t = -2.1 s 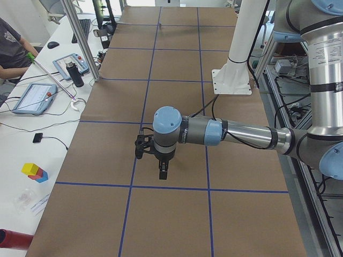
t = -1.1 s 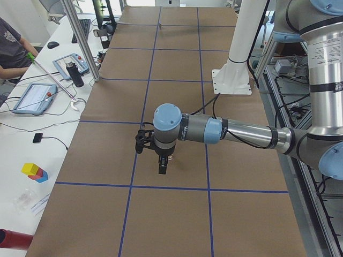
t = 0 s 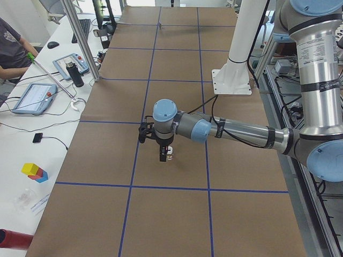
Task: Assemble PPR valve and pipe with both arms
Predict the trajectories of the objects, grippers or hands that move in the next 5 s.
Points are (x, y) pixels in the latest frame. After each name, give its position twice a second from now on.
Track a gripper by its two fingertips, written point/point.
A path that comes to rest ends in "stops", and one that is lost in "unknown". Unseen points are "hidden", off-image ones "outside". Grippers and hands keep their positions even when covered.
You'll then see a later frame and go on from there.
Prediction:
white and brass PPR valve: (169, 153) (169, 153) (169, 153) (169, 153) (169, 153) (169, 153) (169, 153) (167, 143) (163, 125) (160, 107) (159, 87)
robot's left gripper: (163, 159)/(165, 142) (167, 154)/(168, 139) (169, 155)/(170, 141) (171, 154)/(172, 140) (171, 156)/(172, 143) (170, 156)/(171, 144) (170, 153)/(171, 146) (169, 149)/(170, 143) (167, 140)/(167, 135) (161, 104)/(161, 99) (160, 75)/(160, 71)

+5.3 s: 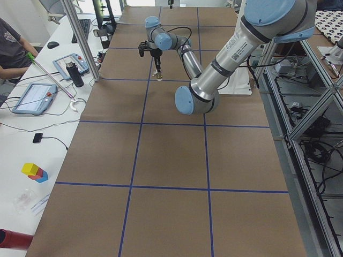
robot's left gripper: (158, 70)/(157, 67) (161, 72)/(161, 69) (162, 71)/(162, 68) (161, 72)/(161, 69) (161, 73)/(161, 70) (161, 73)/(161, 70) (161, 74)/(161, 69) (161, 73)/(161, 66) (163, 77)/(162, 70) stops
robot's right gripper: (171, 9)/(170, 5) (171, 9)/(170, 6) (171, 10)/(170, 6) (171, 10)/(170, 6) (171, 10)/(170, 6) (171, 10)/(170, 6) (171, 10)/(170, 6) (172, 11)/(171, 7) (169, 15)/(168, 10) (164, 22)/(164, 18) (162, 26)/(163, 22)

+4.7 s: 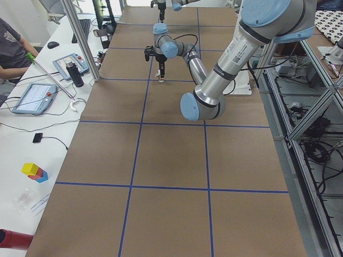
robot's right gripper: (162, 25)/(164, 21) (163, 27)/(163, 23) (162, 27)/(163, 24) (162, 27)/(163, 24) (162, 27)/(162, 24) (162, 27)/(162, 24) (161, 27)/(162, 23) (160, 26)/(161, 23) (161, 26)/(161, 24) (157, 24)/(157, 22) (152, 23)/(153, 22)

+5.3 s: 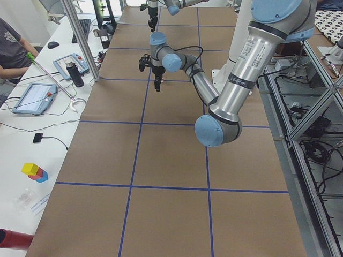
short pipe fitting: (153, 33) (158, 45) (162, 55) (162, 59) (161, 63) (161, 65) hidden hidden hidden hidden hidden
robot's left gripper: (158, 90)/(160, 80) (158, 113)/(161, 100) (156, 127)/(159, 113) stops
robot's right gripper: (153, 32)/(154, 31) (158, 47)/(160, 46) (165, 58)/(166, 56) (163, 64)/(165, 62) (162, 65)/(163, 63) (161, 65)/(163, 63) stops

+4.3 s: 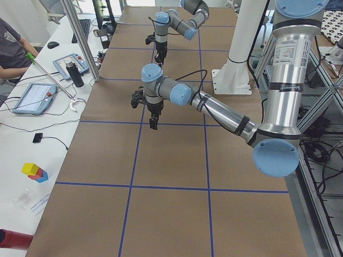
robot's left gripper: (155, 129)/(159, 115) (155, 129)/(159, 115) (155, 128)/(159, 115) (155, 128)/(159, 115) (156, 128)/(160, 114) (156, 127)/(160, 114) (155, 127)/(160, 113) (156, 125)/(160, 112) (155, 126)/(159, 112) (149, 133)/(154, 119) (138, 160)/(146, 144)
robot's right gripper: (160, 67)/(162, 65) (160, 67)/(162, 65) (160, 67)/(162, 65) (160, 68)/(162, 66) (159, 70)/(161, 68) (159, 70)/(161, 68) (157, 70)/(162, 64) (157, 69)/(162, 63) (158, 56)/(163, 52) (159, 35)/(162, 31) (164, 18)/(165, 13)

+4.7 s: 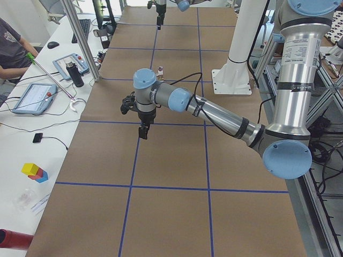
robot's left gripper: (142, 145)/(149, 130) (136, 169)/(145, 152) (139, 172)/(146, 155) (140, 176)/(147, 158) (139, 178)/(146, 159) (138, 178)/(145, 159) (138, 178)/(145, 159) (138, 178)/(145, 159) (141, 181)/(147, 162) stops
robot's right gripper: (161, 26)/(162, 21) (167, 13)/(168, 9) (170, 10)/(170, 6) (170, 10)/(171, 6) (169, 10)/(170, 6) (169, 10)/(170, 5) (169, 8)/(170, 4) stops

